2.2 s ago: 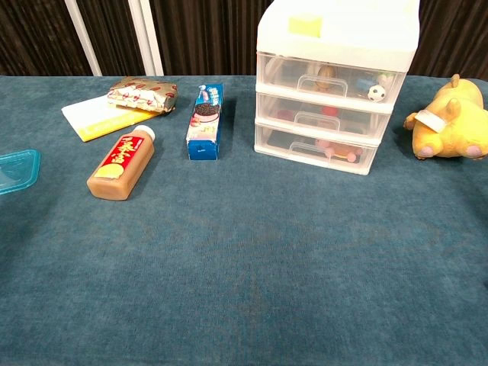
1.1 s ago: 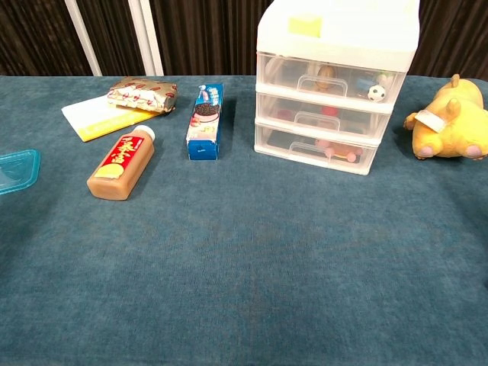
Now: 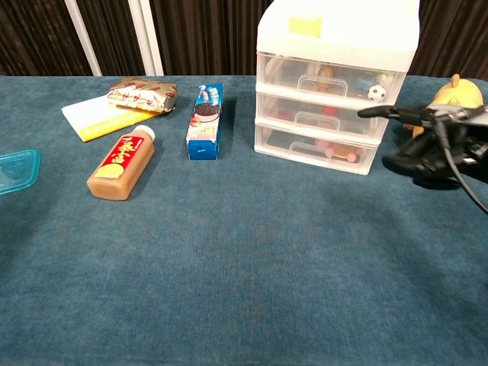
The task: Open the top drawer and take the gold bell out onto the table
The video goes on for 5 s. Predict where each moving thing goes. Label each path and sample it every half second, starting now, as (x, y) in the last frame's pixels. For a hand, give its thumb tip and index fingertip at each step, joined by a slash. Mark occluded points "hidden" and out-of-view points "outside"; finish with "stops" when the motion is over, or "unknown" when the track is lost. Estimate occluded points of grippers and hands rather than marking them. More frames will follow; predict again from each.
clear plastic top drawer: (330, 70) (330, 70) (330, 70) (330, 70) (330, 70) (330, 70) (328, 69) (326, 69) (324, 71) (322, 75) (320, 79)
gold bell with red string: (326, 77) (326, 77) (326, 77) (326, 77) (326, 77) (325, 76) (323, 76) (322, 77) (320, 79) (316, 83) (314, 88)
right robot hand: (384, 161)/(358, 114) (338, 128)/(325, 96) (312, 116)/(306, 90) (303, 115)/(298, 91) (305, 112)/(300, 91) (306, 108)/(301, 88) (300, 107)/(297, 87) (297, 109)/(294, 88) (297, 110)/(291, 90) (295, 116)/(285, 94) (294, 123)/(282, 99)

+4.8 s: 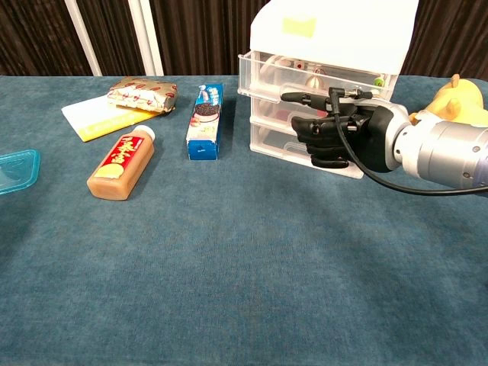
clear plastic top drawer: (320, 77) (320, 82) (321, 85) (321, 85) (321, 85) (321, 85) (321, 85) (321, 86) (322, 89) (322, 90) (321, 94)
gold bell with red string: (314, 86) (314, 91) (316, 93) (316, 93) (316, 93) (316, 93) (316, 93) (316, 94) (316, 95) (316, 96) (315, 100)
right robot hand: (293, 120)/(281, 97) (296, 126)/(282, 103) (306, 132)/(291, 109) (314, 149)/(299, 124) (334, 137)/(313, 100) (339, 99)/(317, 65) (323, 89)/(304, 65) (310, 97)/(292, 80) (309, 104)/(288, 92) (309, 103)/(287, 95) (312, 106)/(286, 100)

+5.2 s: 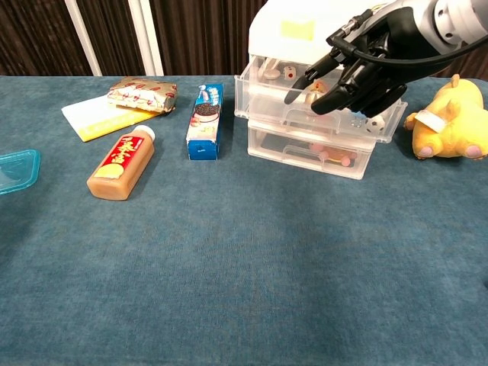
clear plastic top drawer: (320, 96) (320, 103) (319, 106) stops
gold bell with red string: (314, 101) (313, 108) (313, 110) stops
right robot hand: (313, 108)/(286, 102) (314, 112)/(285, 107) (316, 115)/(286, 110) (318, 119)/(286, 115) (327, 95)/(297, 75) (361, 89)/(312, 46) (348, 95)/(293, 47) (351, 111)/(296, 75) (349, 115)/(299, 85) (351, 116)/(307, 88) (351, 114)/(307, 85)

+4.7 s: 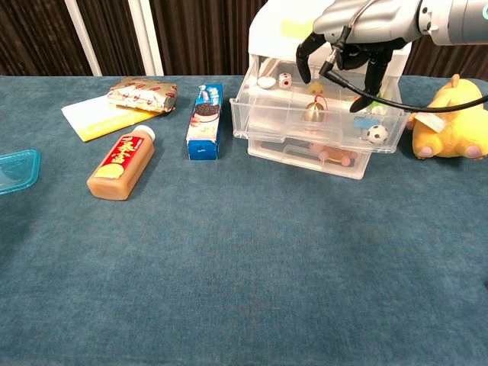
right robot hand: (351, 111)/(307, 82) (351, 116)/(306, 87) (349, 122)/(306, 94) (349, 123)/(308, 97) (345, 123)/(309, 98) (345, 124)/(307, 98) (347, 124)/(307, 99) (346, 117)/(306, 92) (340, 124)/(299, 99) (343, 130)/(301, 106) (343, 132)/(303, 108)

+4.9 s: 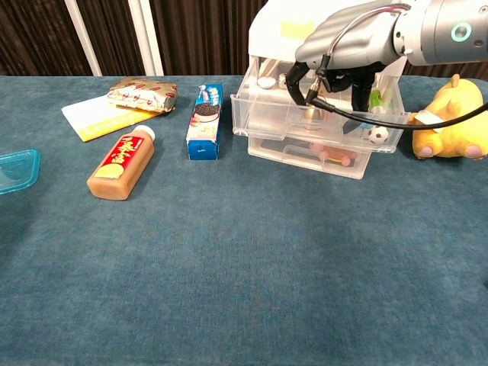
gold bell with red string: (314, 112) (315, 112) (314, 113) (315, 112) (316, 114) (318, 118) (319, 122) (319, 124) stops
right robot hand: (343, 132)/(303, 108) (344, 131)/(305, 108) (342, 129)/(304, 109) (339, 125)/(304, 109) (337, 125)/(306, 110) (338, 126)/(308, 112) (339, 127)/(307, 113) (339, 131)/(303, 115) (335, 135)/(304, 118) (333, 135)/(308, 121) (333, 136)/(311, 122)

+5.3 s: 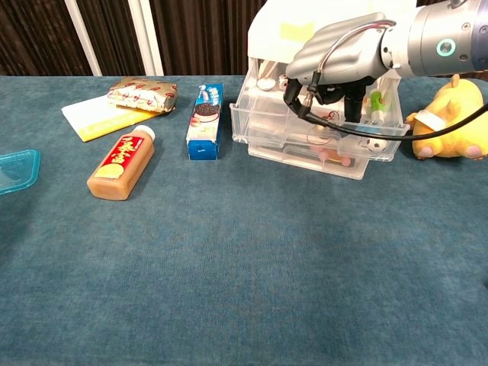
gold bell with red string: (321, 127) (323, 124) (323, 118) (334, 88) (394, 38) (486, 66) (482, 156) (449, 199) (419, 214) (404, 220) (401, 222)
right robot hand: (334, 137)/(314, 124) (335, 136)/(314, 120) (334, 129)/(314, 111) (344, 99)/(325, 78) (403, 53)/(384, 25) (486, 79)/(478, 51) (483, 168)/(477, 143) (458, 211)/(441, 189) (428, 226)/(413, 204) (415, 231)/(396, 209) (413, 232)/(390, 211)

